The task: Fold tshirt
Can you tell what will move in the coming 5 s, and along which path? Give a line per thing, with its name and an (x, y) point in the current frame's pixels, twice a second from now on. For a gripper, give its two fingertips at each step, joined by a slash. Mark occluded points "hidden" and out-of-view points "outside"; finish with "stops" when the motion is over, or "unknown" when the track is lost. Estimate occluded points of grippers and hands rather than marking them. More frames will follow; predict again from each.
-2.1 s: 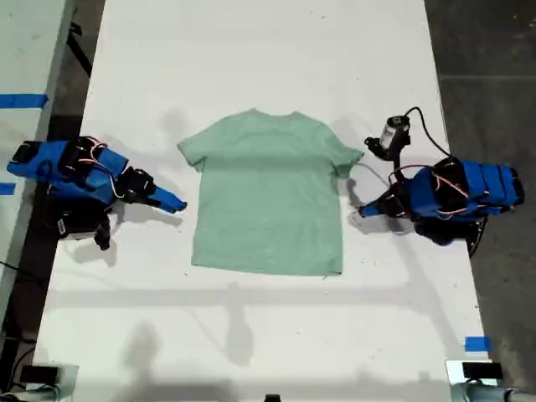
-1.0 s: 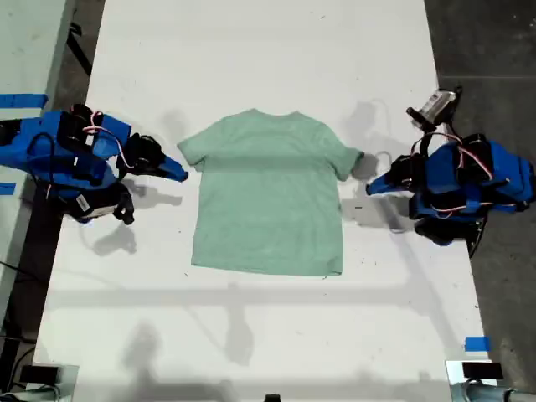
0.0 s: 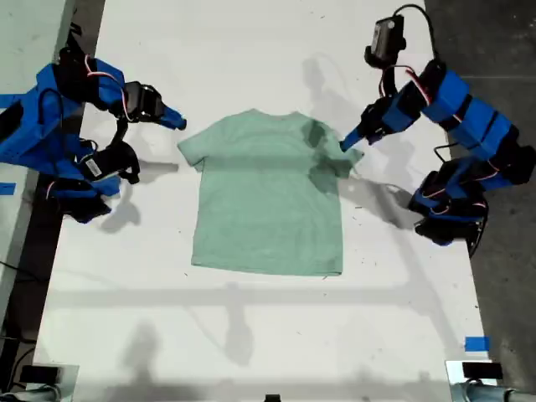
mint green t-shirt: (270, 192) (276, 190) (283, 189) (281, 190) (278, 191) (277, 192) (277, 192) (277, 192) (273, 190) (269, 188) (266, 187)
robot's left gripper: (177, 125)/(180, 124) (184, 127)/(187, 126) (185, 131)/(189, 130) (187, 135)/(190, 134) (187, 140)/(191, 140) (187, 141)/(193, 141) (191, 139)/(204, 140) (206, 136)/(220, 136) (208, 139)/(209, 139) (193, 114)/(194, 114) (253, 126)/(254, 126)
robot's right gripper: (370, 139)/(352, 143) (368, 145)/(346, 150) (367, 148)/(358, 150) (353, 138)/(353, 138) (297, 155)/(291, 157) (315, 152)/(291, 161) (345, 162)/(324, 169) (350, 167)/(330, 173) (362, 170)/(345, 175) (367, 172)/(350, 178) (369, 175)/(352, 179)

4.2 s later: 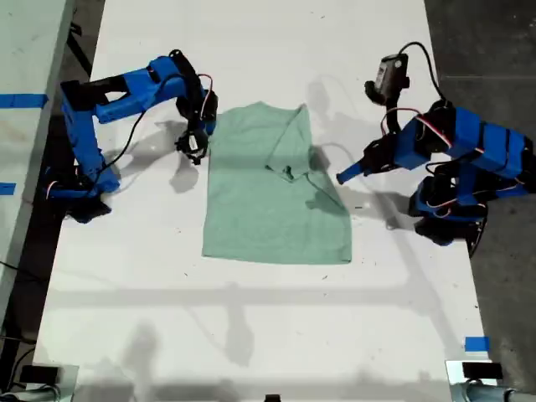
robot's left gripper: (207, 129)/(207, 129) (206, 111)/(207, 111) (261, 137)/(268, 138) (228, 128)/(253, 132) (201, 175)/(223, 178) (203, 178)/(225, 182) (203, 179)/(224, 183) (202, 179)/(224, 183) (202, 179)/(224, 183) (202, 177)/(224, 180) (200, 188)/(221, 191)
robot's right gripper: (364, 171)/(347, 176) (369, 173)/(352, 178) (369, 177)/(352, 181) (370, 180)/(354, 185) (356, 201)/(338, 207) (349, 212)/(330, 218) (336, 213)/(330, 215) (353, 213)/(352, 213) (316, 222)/(315, 222) (318, 221)/(294, 236) (347, 194)/(325, 204)

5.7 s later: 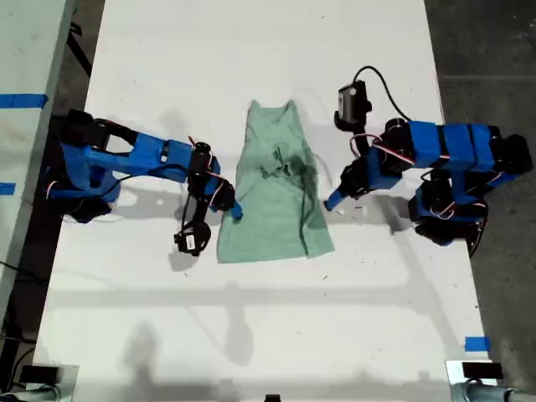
mint green t-shirt: (274, 193) (261, 190) (259, 187) (262, 184) (262, 184) (262, 184) (262, 184) (264, 188) (268, 196) (269, 190) (273, 164)
robot's left gripper: (219, 211)/(235, 216) (203, 199)/(204, 199) (234, 200)/(234, 200) (232, 198)/(260, 208) (205, 177)/(222, 181) (206, 201)/(227, 207) (206, 221)/(222, 228) (217, 226)/(217, 227) (226, 239)/(226, 239) (235, 230)/(235, 230) (242, 138)/(243, 139)
robot's right gripper: (356, 195)/(337, 203) (360, 196)/(343, 202) (358, 195)/(341, 201) (357, 196)/(340, 201) (344, 204)/(330, 209) (312, 218)/(285, 231) (315, 225)/(288, 239) (306, 231)/(300, 234) (314, 244)/(313, 245) (305, 223)/(304, 224) (306, 153)/(302, 154)

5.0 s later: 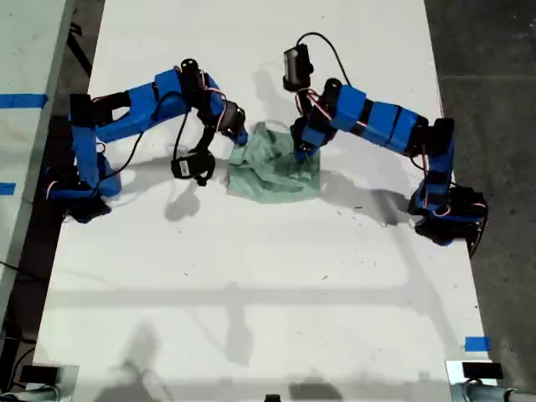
mint green t-shirt: (273, 164) (271, 163) (271, 163) (271, 163) (272, 159) (274, 152) (275, 145) stops
robot's left gripper: (242, 138)/(243, 139) (198, 43)/(220, 34) (189, 126)/(189, 126) (188, 181)/(188, 181) (188, 182)/(188, 181) (187, 182)/(188, 181) (187, 181)/(187, 181) (185, 184)/(185, 184) stops
robot's right gripper: (306, 153)/(302, 154) (355, 75)/(332, 72) (365, 167)/(355, 169) (367, 213)/(367, 213) (330, 194)/(329, 194) (276, 202)/(276, 202) (289, 129)/(289, 129) (349, 91)/(349, 91) (361, 171)/(361, 171) (340, 139)/(340, 139) (309, 108)/(309, 108)

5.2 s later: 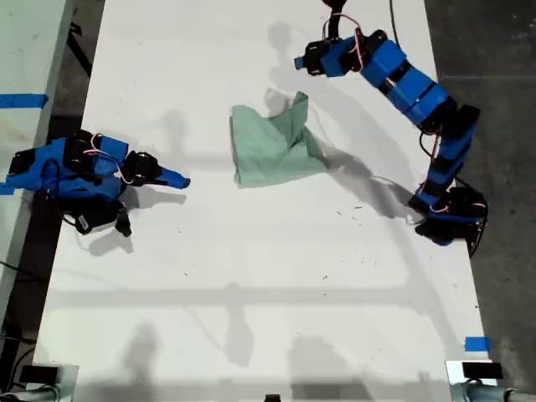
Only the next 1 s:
robot's right gripper: (300, 57)/(300, 57) (349, 128)/(349, 128) (368, 205)/(368, 205)

